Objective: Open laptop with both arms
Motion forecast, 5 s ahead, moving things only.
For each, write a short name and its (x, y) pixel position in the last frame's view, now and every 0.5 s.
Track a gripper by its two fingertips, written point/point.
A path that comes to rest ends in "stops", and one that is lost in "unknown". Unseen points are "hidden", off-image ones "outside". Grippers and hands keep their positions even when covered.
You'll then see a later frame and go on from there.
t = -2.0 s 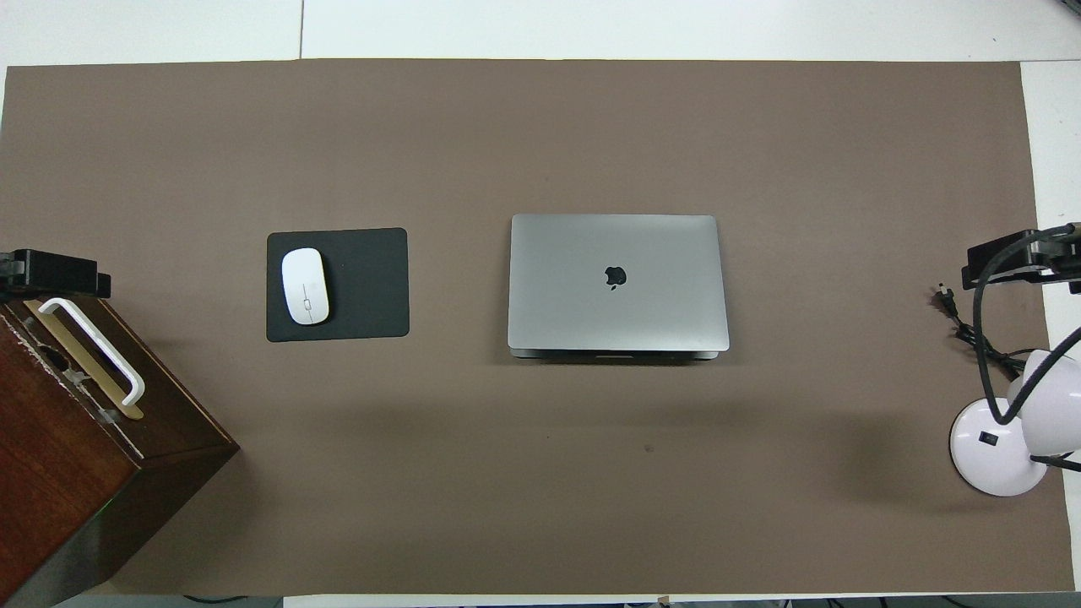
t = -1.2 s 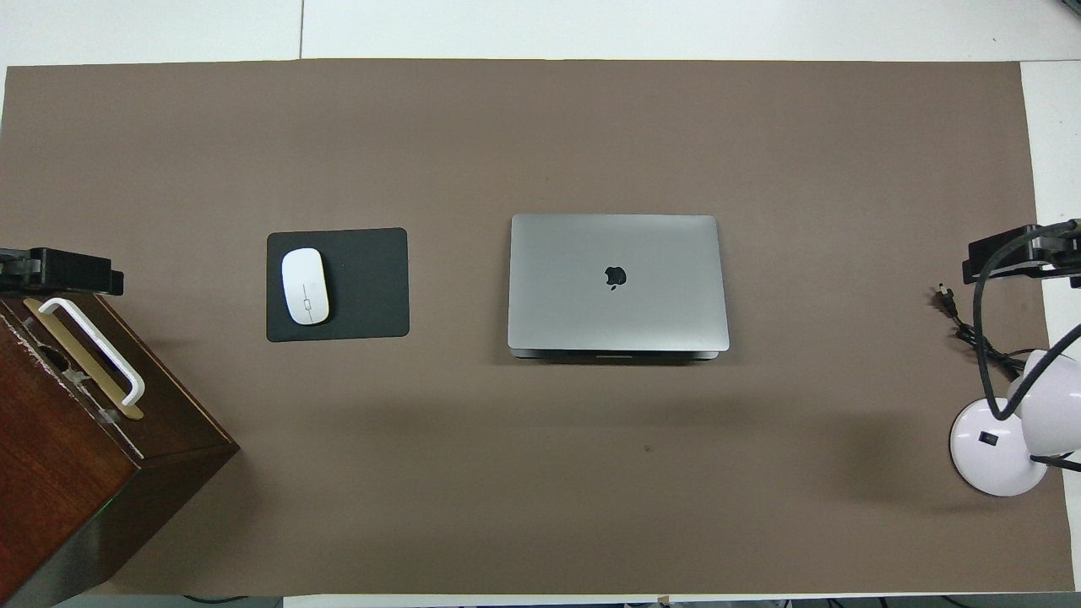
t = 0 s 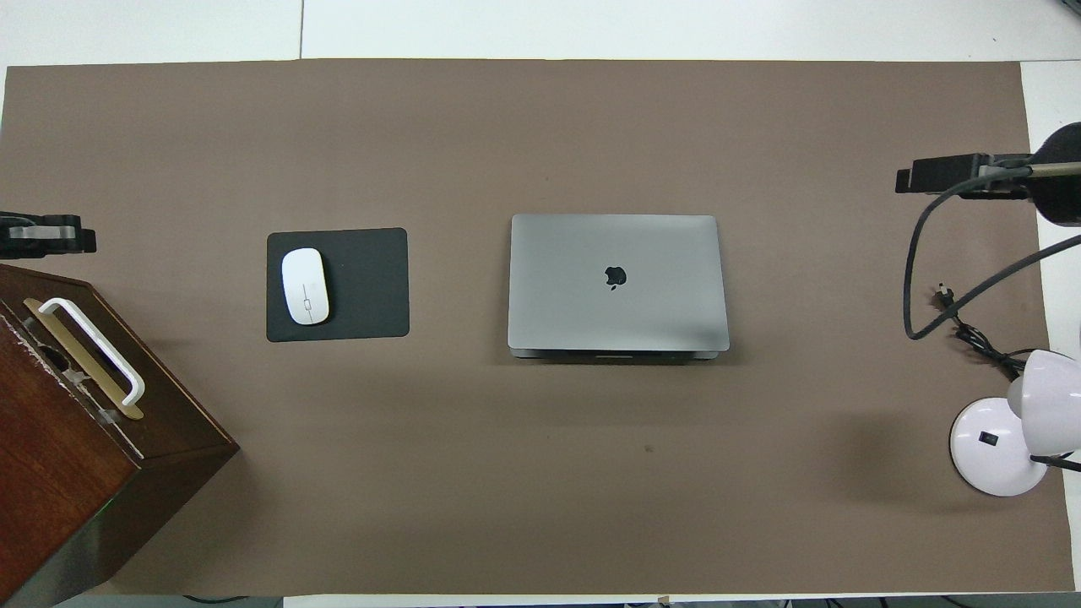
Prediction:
robot's left gripper: (87, 236)/(86, 236) (200, 243)/(199, 243) (274, 268)/(274, 268) (342, 292)/(341, 292) (408, 309)/(407, 309) (450, 327)/(450, 327) (471, 336)/(471, 336) (490, 348)/(489, 348) (501, 340)/(500, 339) (509, 329)/(508, 329) (511, 327)/(510, 327)
robot's right gripper: (983, 182)/(901, 178) (862, 188)/(801, 160) (753, 227)/(715, 176) (649, 315)/(618, 258) (640, 362)/(612, 304) (652, 385)/(623, 331) (660, 381)/(631, 329) (662, 373)/(633, 323) (663, 372)/(633, 323) (663, 365)/(633, 317) (667, 353)/(638, 305)

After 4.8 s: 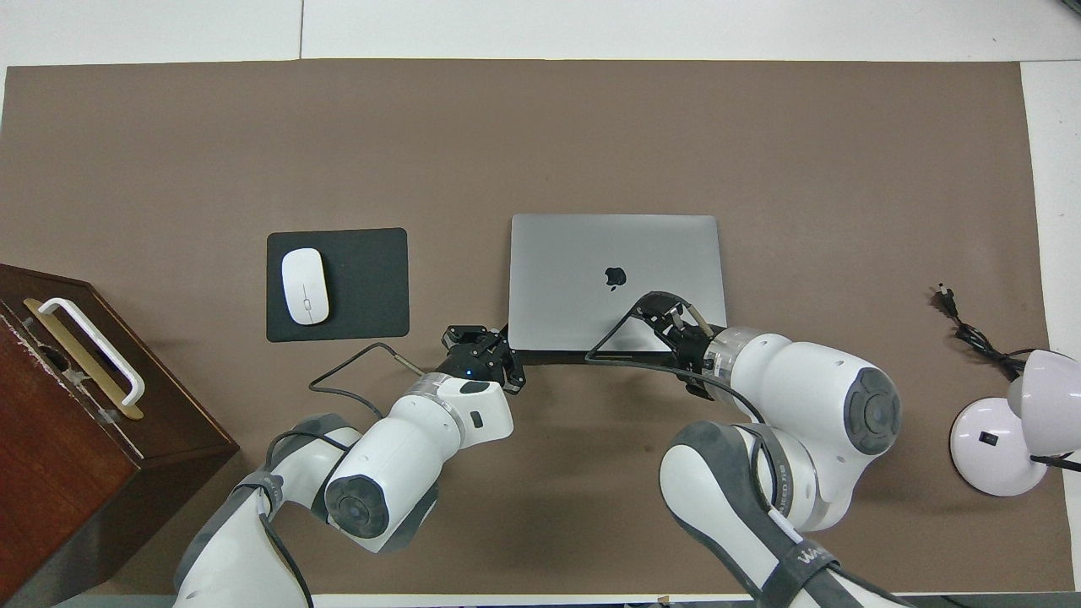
silver laptop: (616, 285) (616, 285) (616, 285) (618, 285) (619, 285) (620, 285) (620, 284) (617, 285) (618, 273) (620, 250) (620, 242)
robot's right gripper: (665, 359)/(635, 311) (666, 351)/(637, 303) (662, 348)/(633, 299) (657, 331)/(627, 281) (653, 312)/(624, 262) (651, 287)/(624, 235) (653, 256)/(627, 201) (655, 227)/(630, 170) (656, 199)/(632, 139) (656, 162)/(634, 100) (657, 146)/(636, 83)

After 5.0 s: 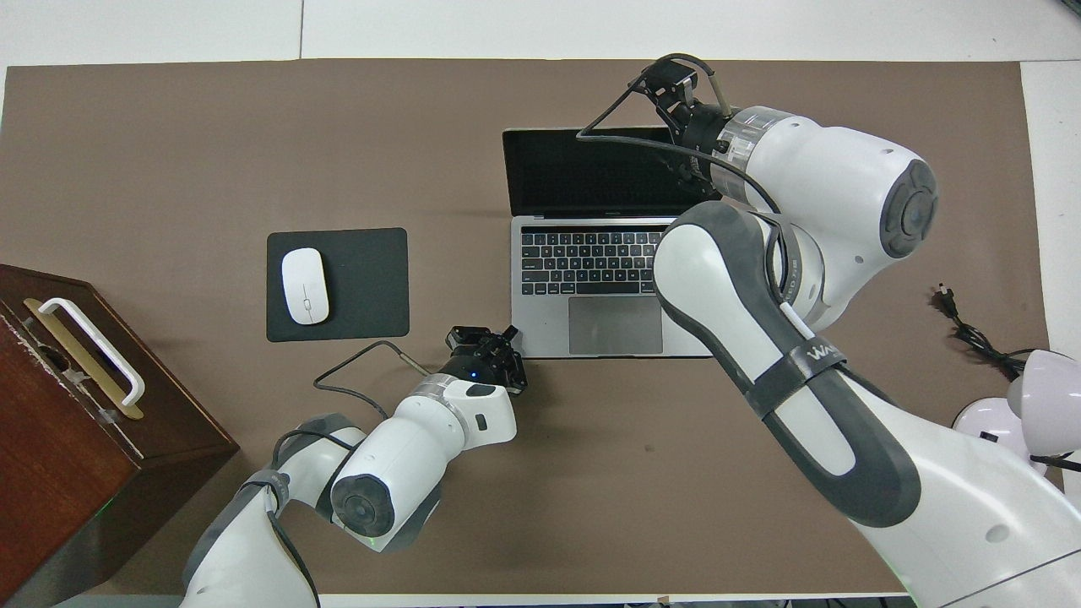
robot's left gripper: (513, 329)/(512, 328) (513, 329)/(512, 328) (513, 329)/(512, 328) (523, 328)/(522, 328) (518, 317)/(518, 317) (456, 300)/(455, 299) (356, 298)/(341, 292) (241, 323)/(212, 318) (163, 326)/(81, 322) (144, 303)/(59, 301) (72, 296)/outside
robot's right gripper: (657, 146)/(636, 83) (653, 152)/(630, 78) (776, 116)/(726, 43) (942, 146)/(859, 135) (1010, 257)/(922, 253) (1037, 285)/(945, 282) (1079, 250)/(984, 249) outside/(985, 243) outside/(998, 247) outside/(990, 274) (1072, 285)/(979, 283)

